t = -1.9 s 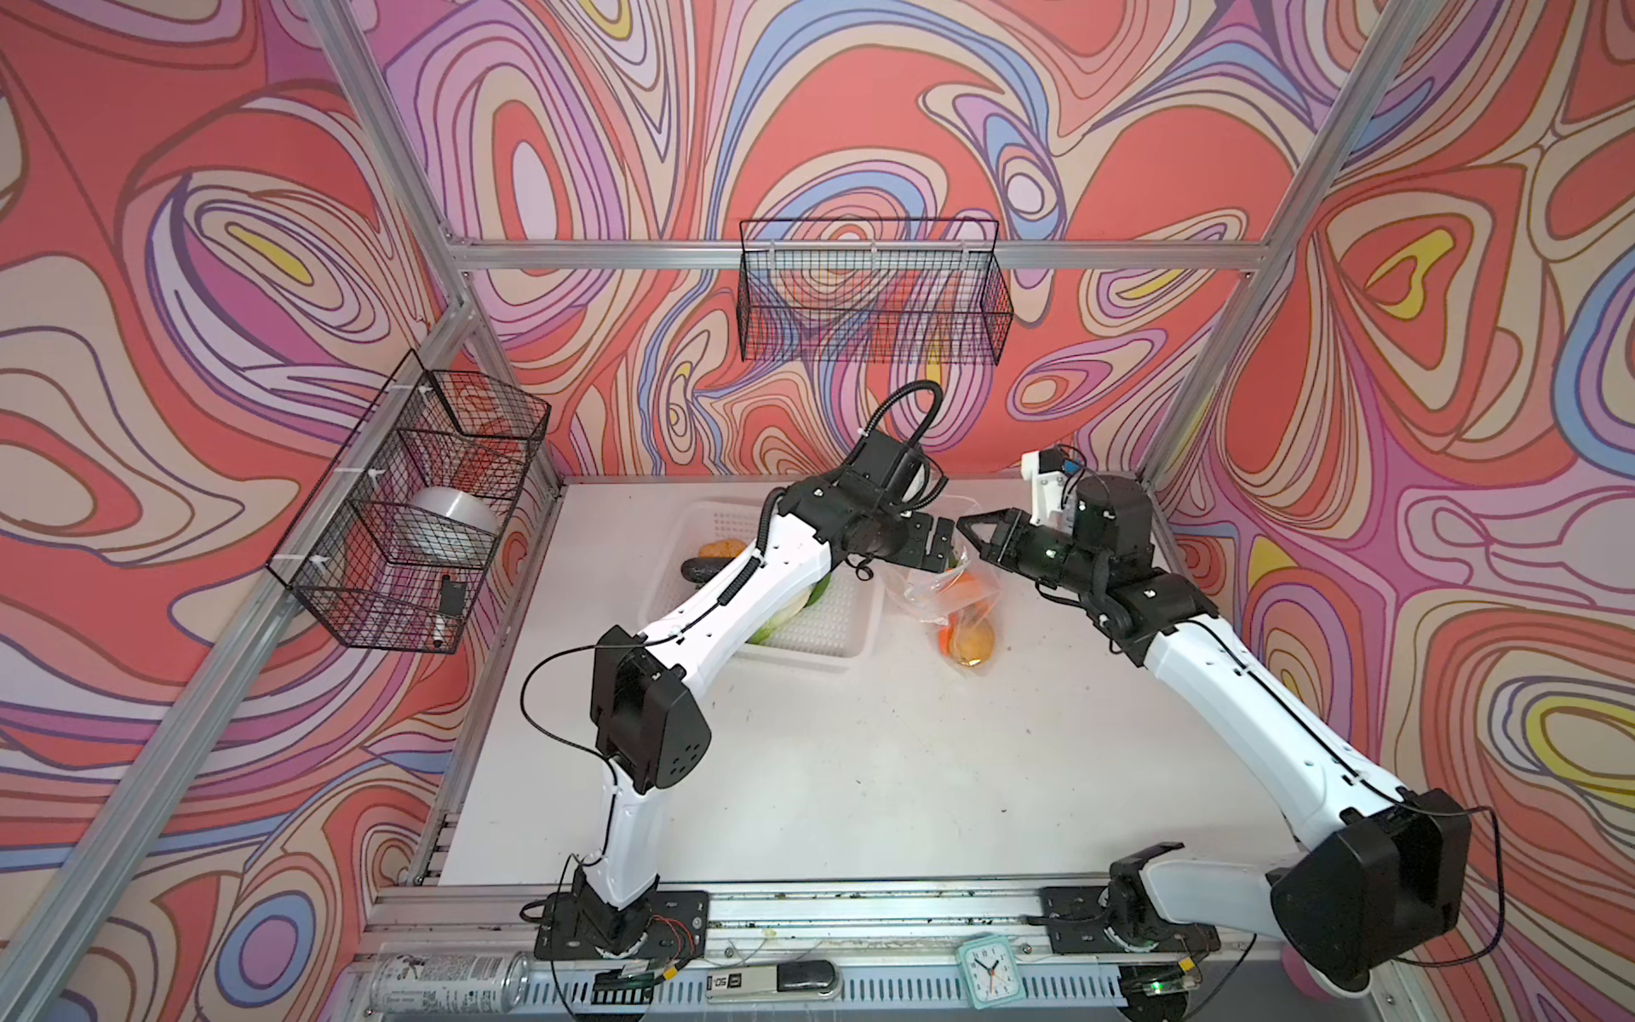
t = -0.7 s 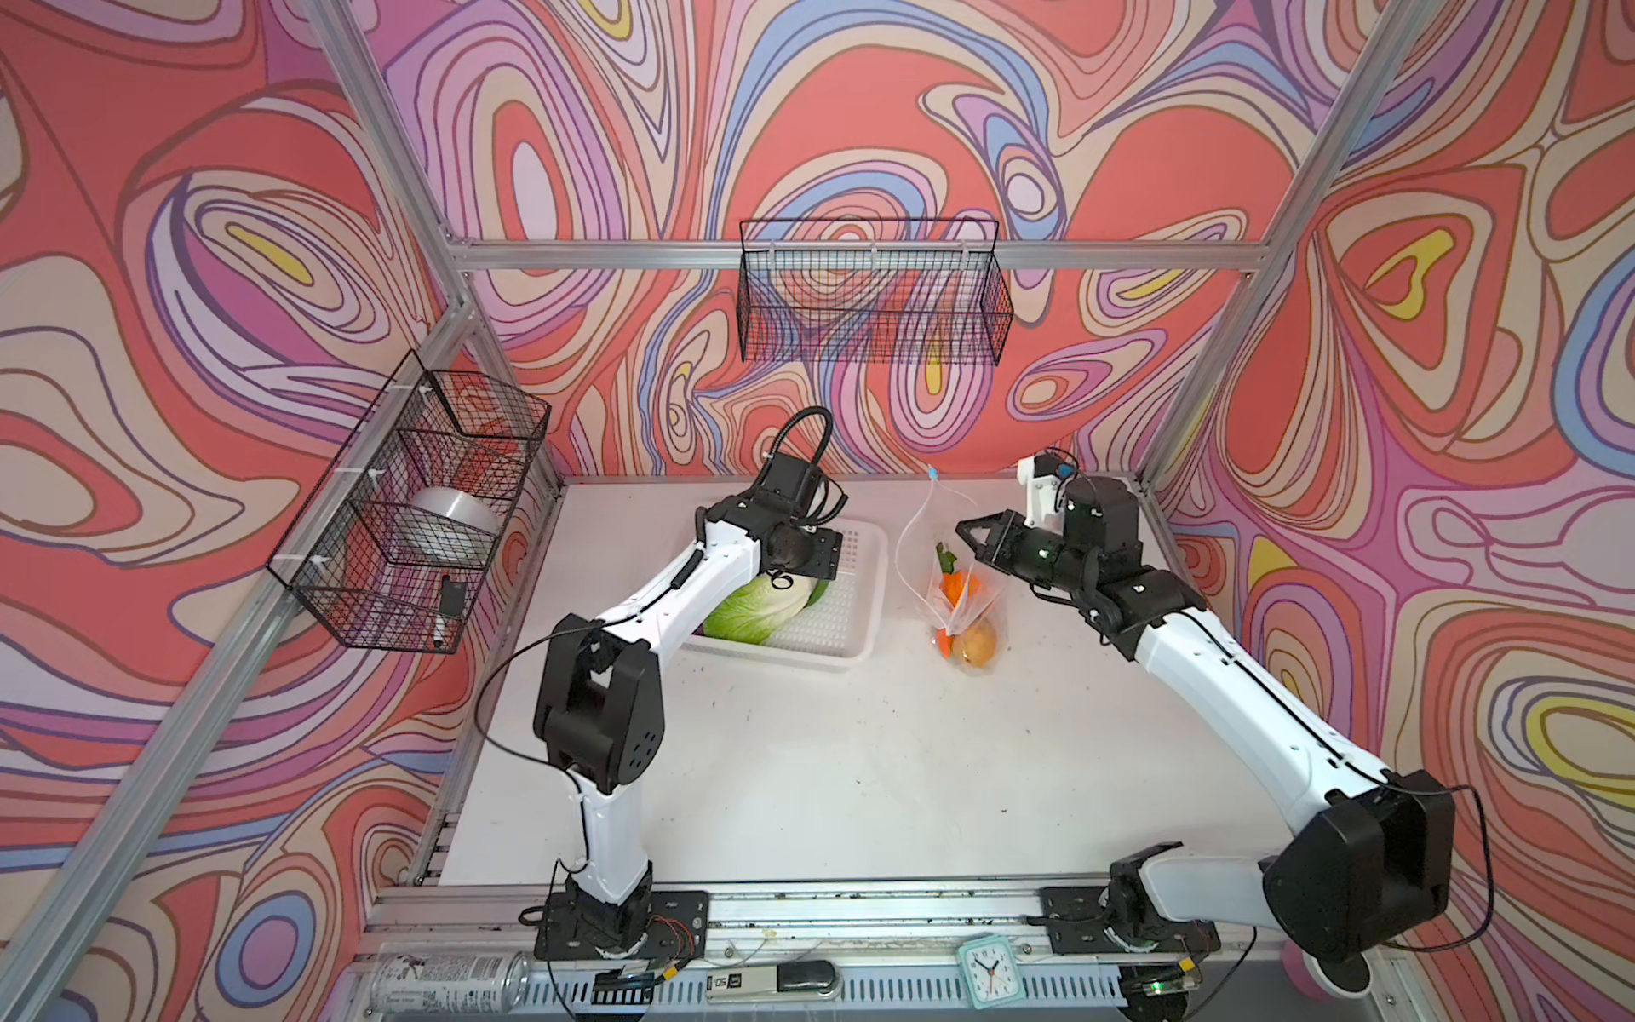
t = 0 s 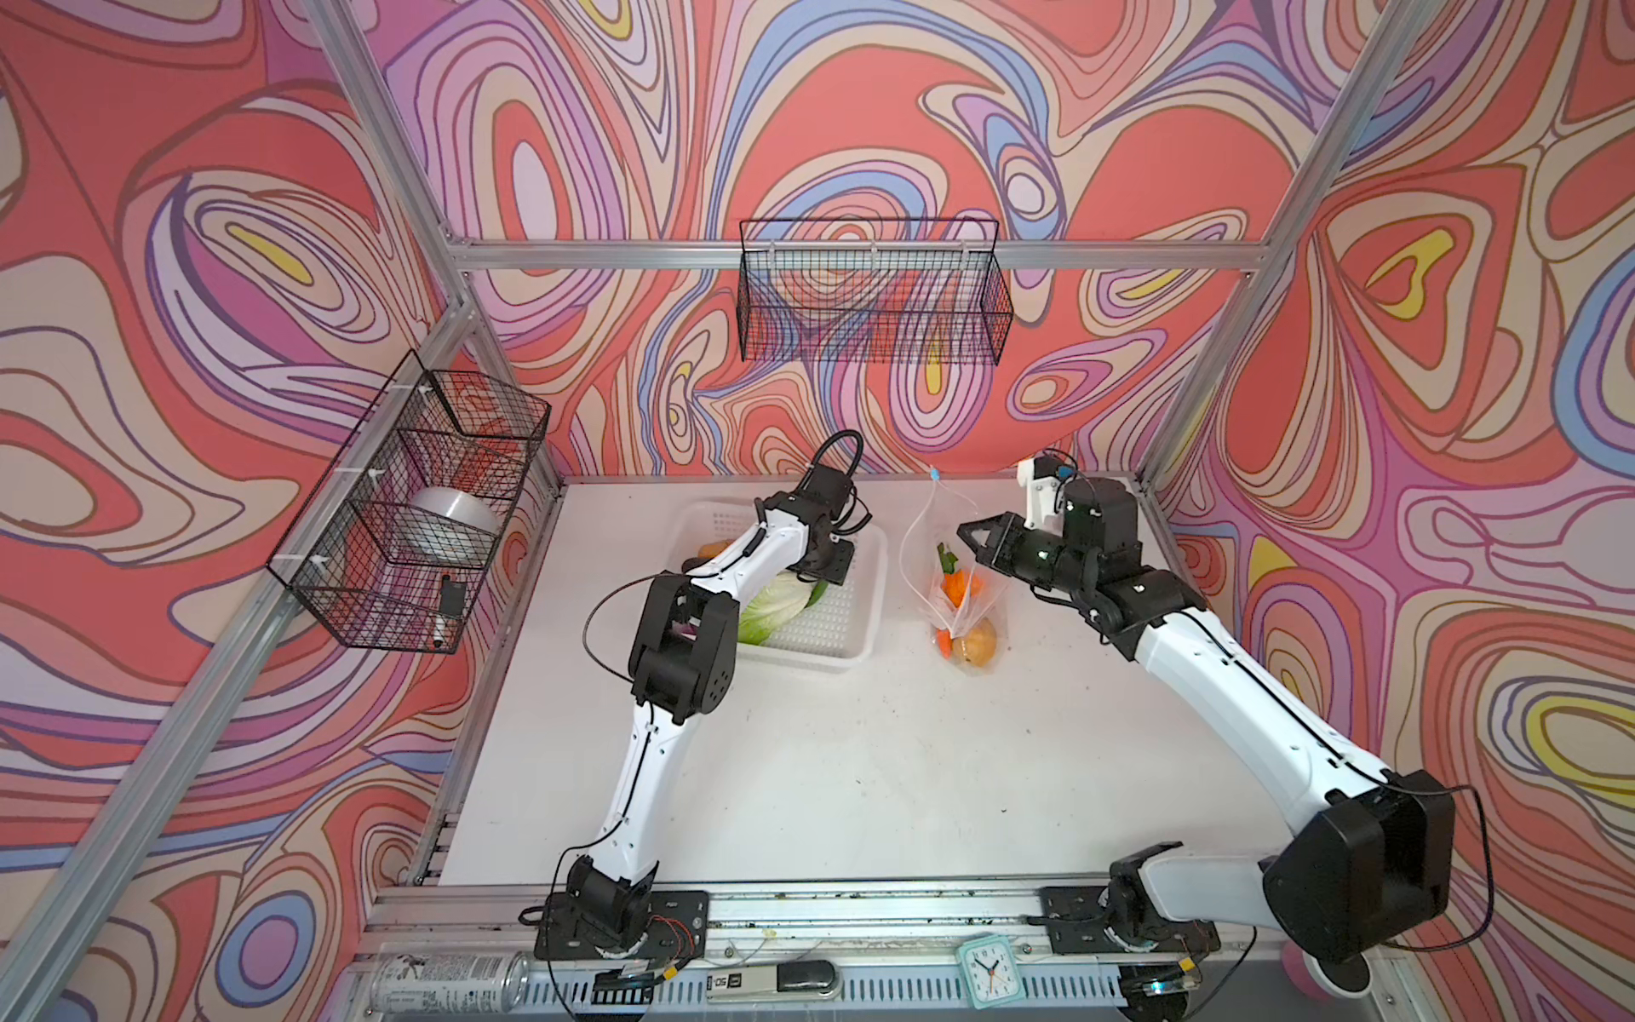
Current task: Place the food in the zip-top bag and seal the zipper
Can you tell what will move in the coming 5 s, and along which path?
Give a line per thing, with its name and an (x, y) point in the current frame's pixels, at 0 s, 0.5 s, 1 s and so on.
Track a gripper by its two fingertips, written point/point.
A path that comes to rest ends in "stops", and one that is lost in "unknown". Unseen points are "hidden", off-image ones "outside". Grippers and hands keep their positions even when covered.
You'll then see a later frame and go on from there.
green chili pepper: (817, 590) (814, 596) (812, 601) (809, 604) (809, 604) (818, 591) (832, 568) (875, 541) (934, 526) (947, 544) (942, 573)
robot's left gripper: (812, 564)/(841, 573) (815, 568)/(837, 576) (812, 572)/(833, 583) (821, 581)/(832, 586) (820, 584)/(829, 588) (822, 592)/(832, 595) (829, 538)/(840, 540) (883, 498)/(893, 498) (934, 473)/(945, 473) (951, 495)/(962, 495) (941, 523)/(973, 526)

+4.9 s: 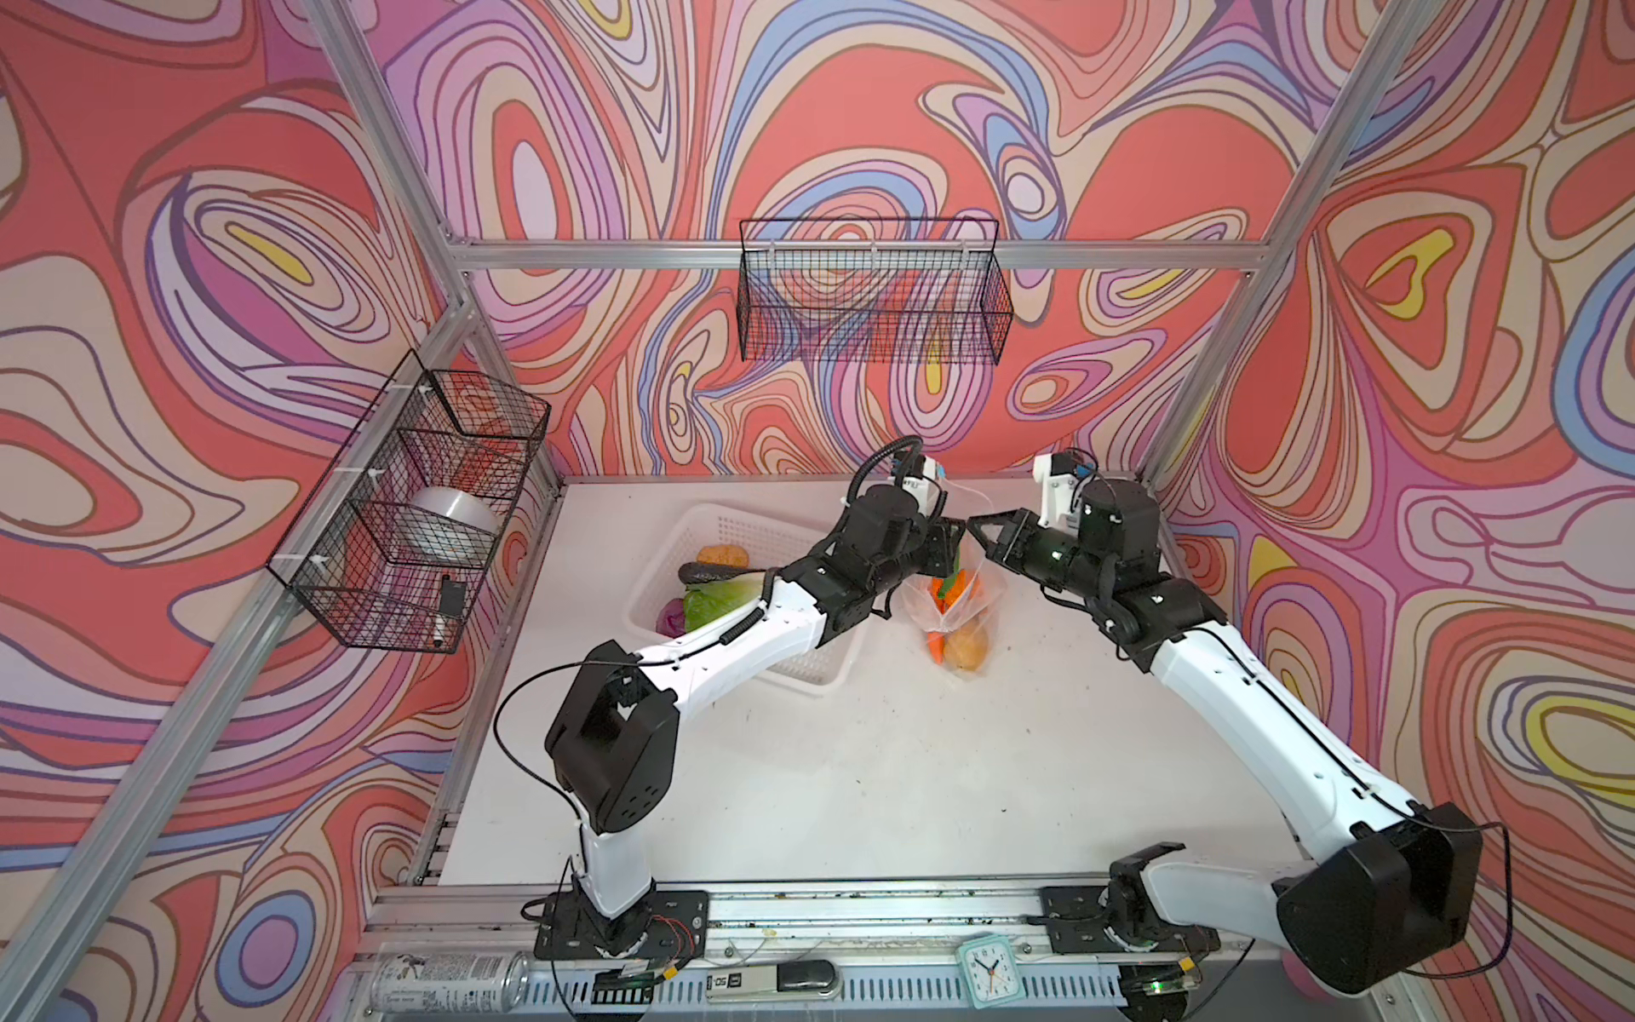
green chili pepper: (943, 572) (938, 577) (928, 596) stops
napa cabbage: (741, 613) (741, 613) (741, 613) (741, 613) (741, 613) (743, 613) (794, 618) stops
robot's left gripper: (947, 523)/(966, 526) (931, 519)/(976, 525) (880, 466)/(939, 473) (789, 485)/(848, 482) (701, 553)/(756, 539) (696, 596)/(746, 578) (749, 602)/(797, 585) (717, 583)/(768, 569) (667, 600)/(716, 598) (660, 623)/(709, 626) (666, 626)/(705, 629)

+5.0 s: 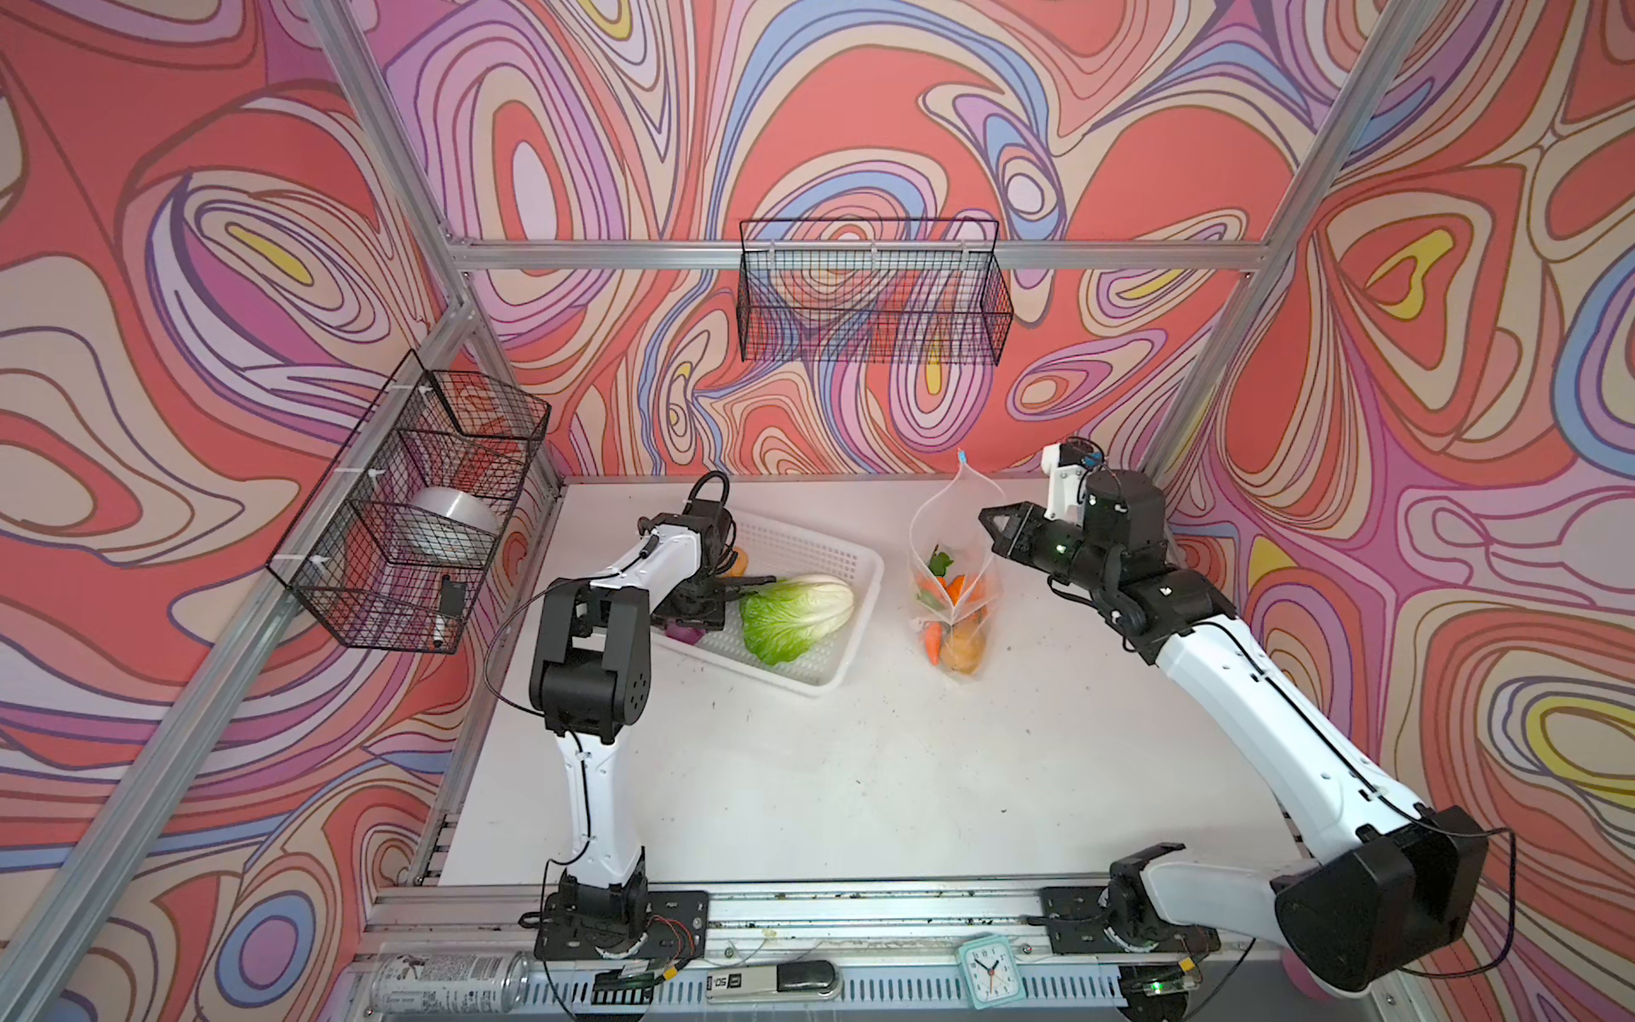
purple onion: (685, 621) (685, 590) (800, 529) (920, 488) (961, 521) (952, 555) (940, 605) (937, 619) stops
robot's left gripper: (666, 626)/(705, 629) (668, 587)/(710, 586) (778, 529)/(820, 528) (912, 488)/(946, 483) (951, 529)/(985, 523) (936, 531)/(978, 536) (910, 551)/(964, 565) (904, 547)/(968, 564) (885, 489)/(955, 509) (749, 496)/(812, 511) (682, 543)/(743, 539)

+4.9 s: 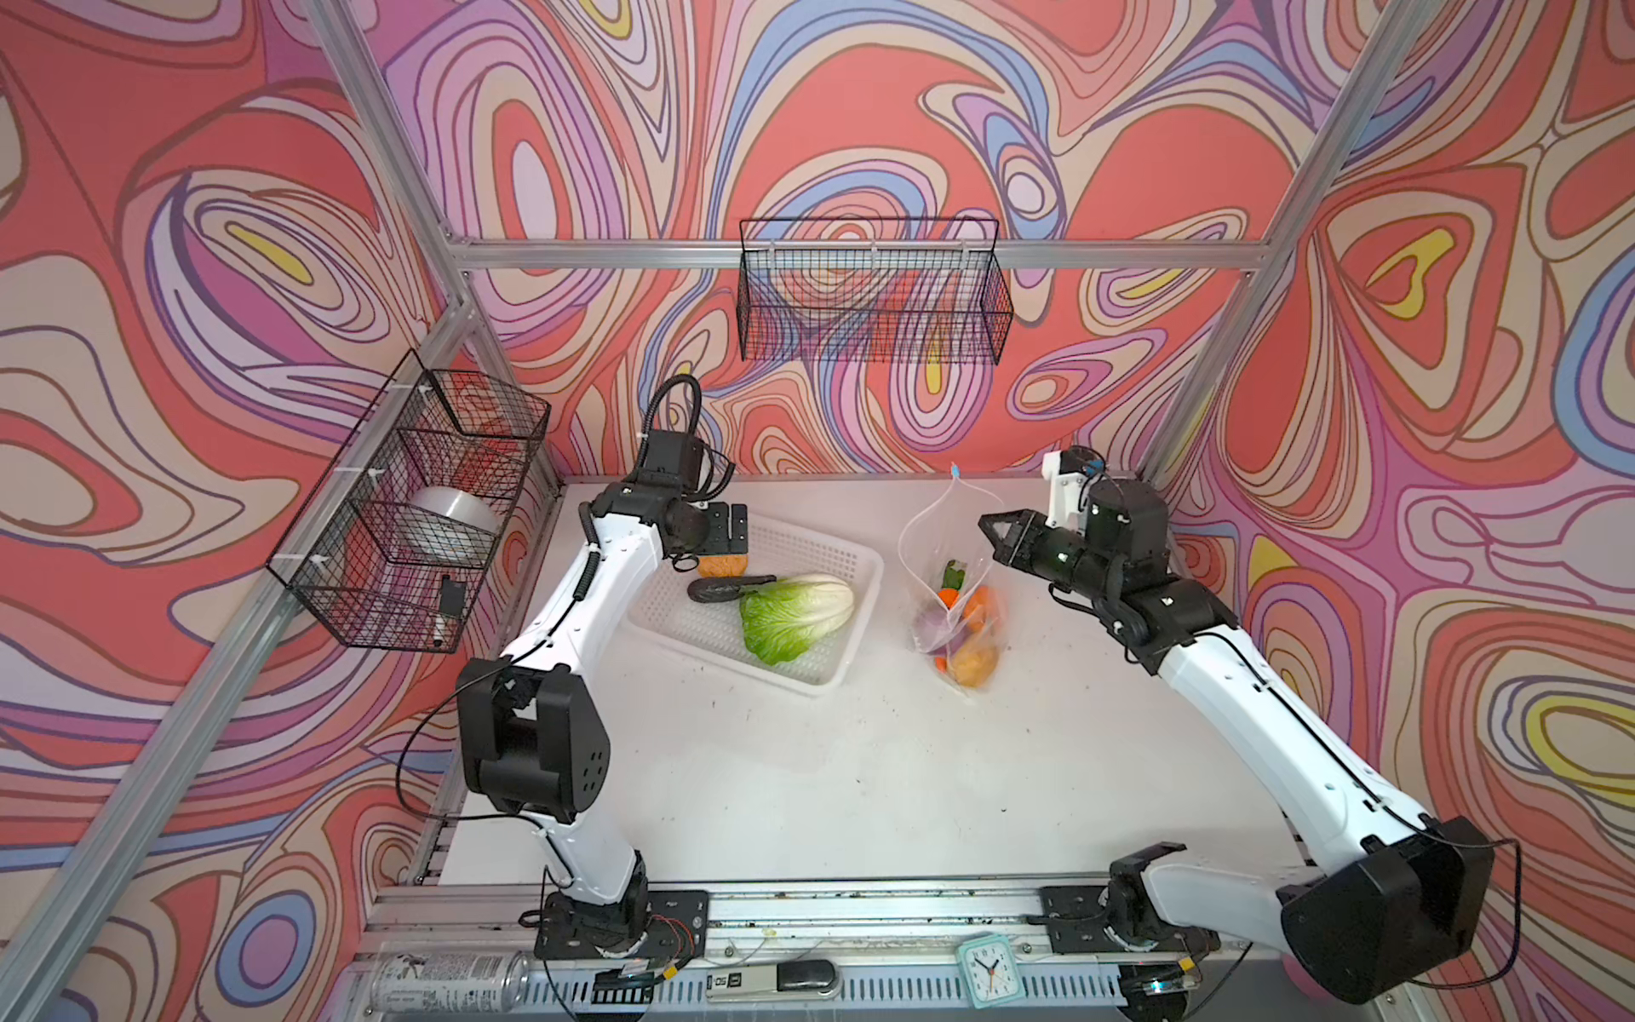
orange-brown bun: (723, 560) (723, 560) (723, 560) hidden hidden (731, 542) (749, 511) (846, 490) (931, 494) (956, 535) (949, 570)
robot's left gripper: (680, 537)/(742, 534) (687, 549)/(744, 544) (695, 561)/(750, 556) (702, 563)/(756, 558) (712, 561)/(755, 556) (713, 549)/(758, 541) (725, 524)/(769, 511) (819, 488)/(861, 482) (931, 495)/(969, 505) (955, 544)/(991, 553) (913, 549)/(959, 564)

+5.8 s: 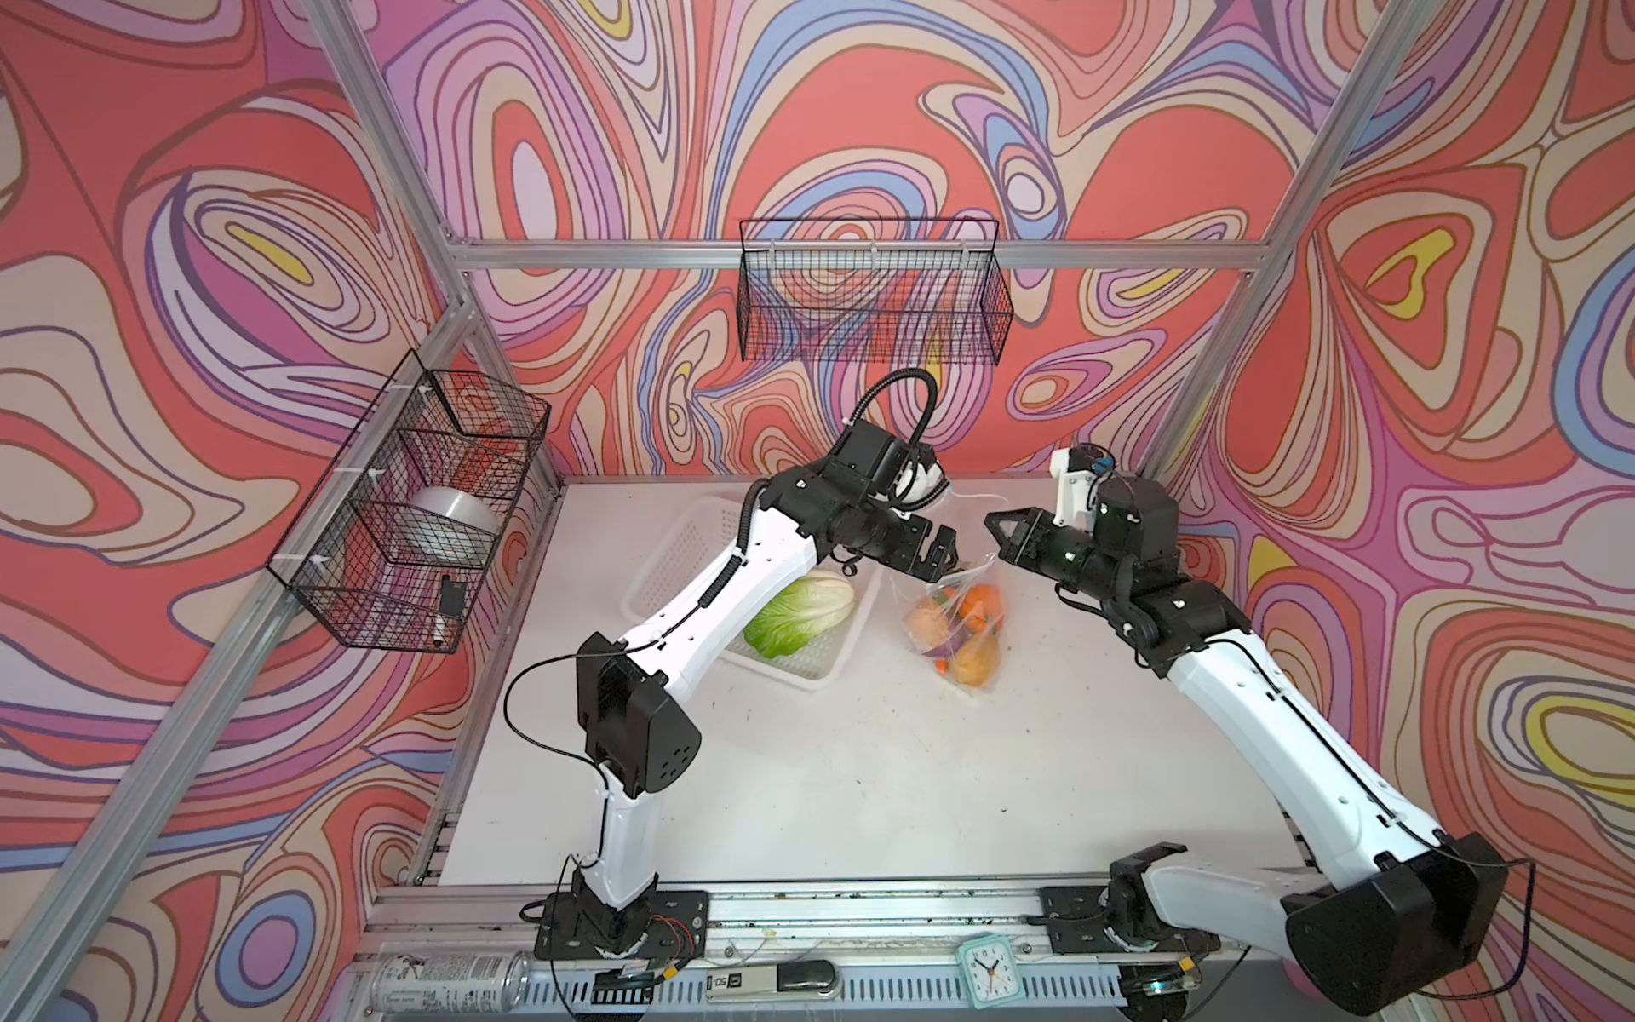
dark eggplant: hidden hidden (728, 588) (728, 588) (728, 588) (727, 588) (726, 590) (725, 573) (762, 546) (852, 513) (936, 492)
robot's left gripper: (897, 541)/(955, 562) (851, 490)/(918, 517) (710, 509)/(775, 513) (686, 557)/(738, 580) (692, 580)/(733, 605) (701, 582)/(738, 606) (718, 593)/(736, 605) (724, 587)/(738, 597) (721, 549)/(737, 559) (802, 509)/(820, 518) (953, 498)/(972, 510)

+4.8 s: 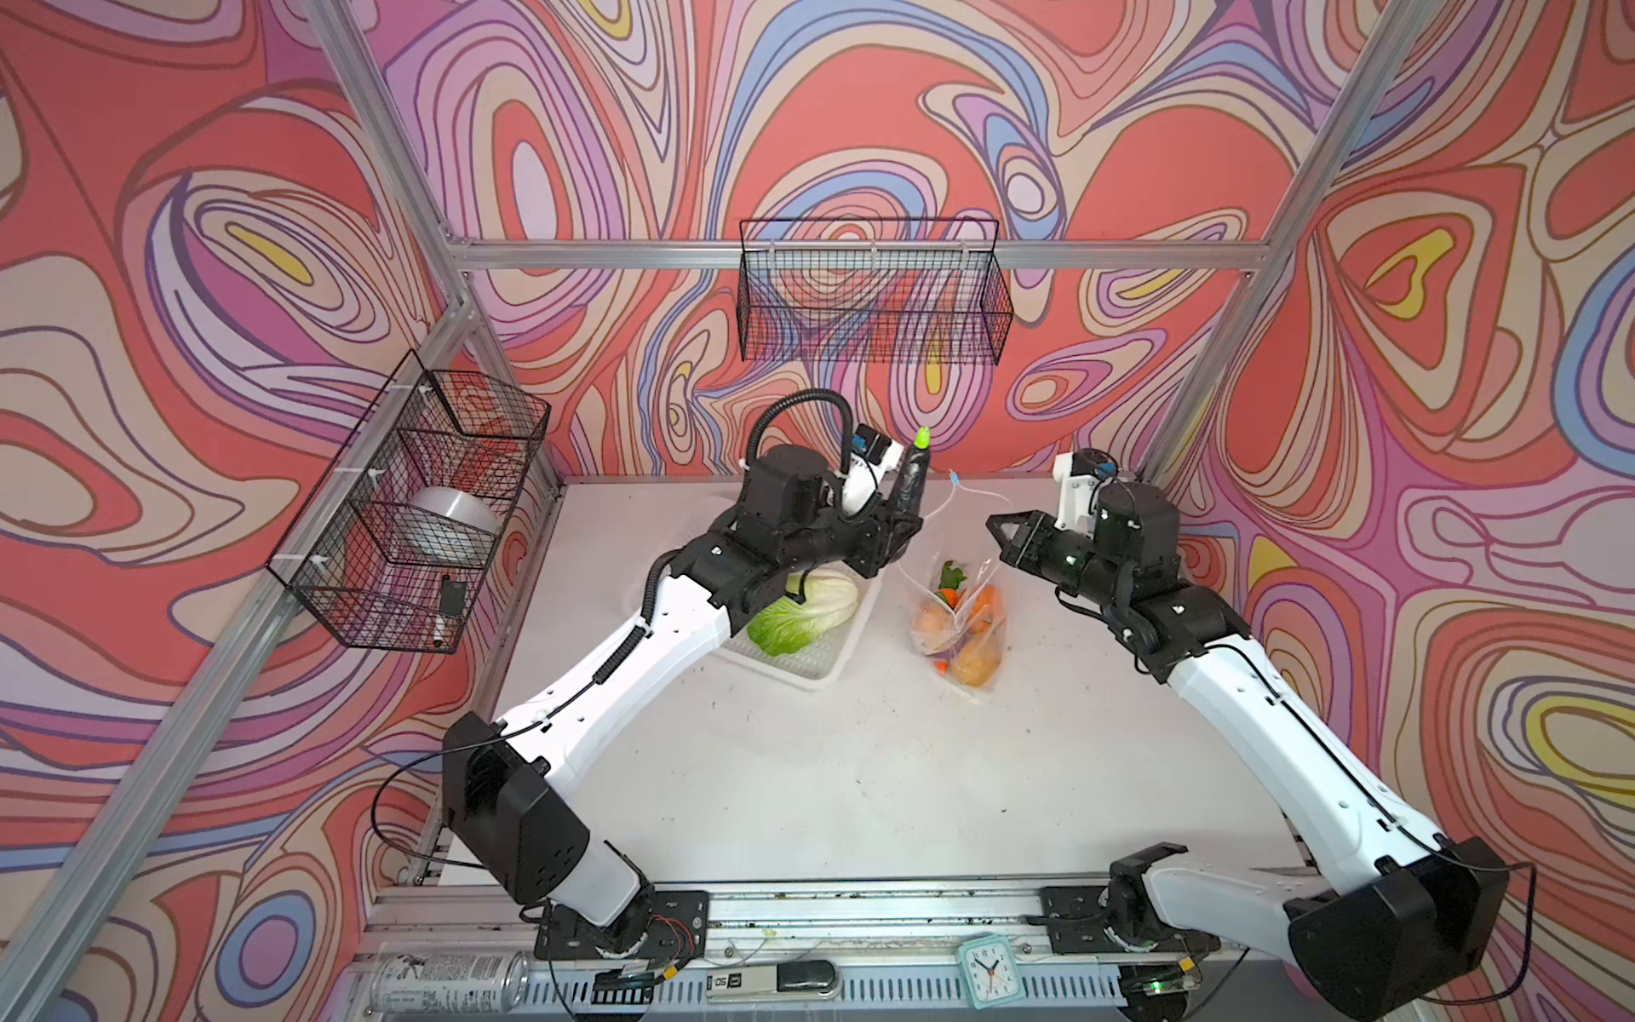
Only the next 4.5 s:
dark eggplant: (907, 493) (966, 497) (963, 536) (954, 588) stops
robot's left gripper: (899, 511)/(918, 522) (969, 511)/(991, 522) (959, 525)/(980, 536) (939, 540)/(984, 564) (928, 519)/(985, 552) (864, 492)/(927, 515) (803, 494)/(861, 519) (784, 534)/(823, 579) (800, 556)/(829, 600) (798, 575)/(825, 617)

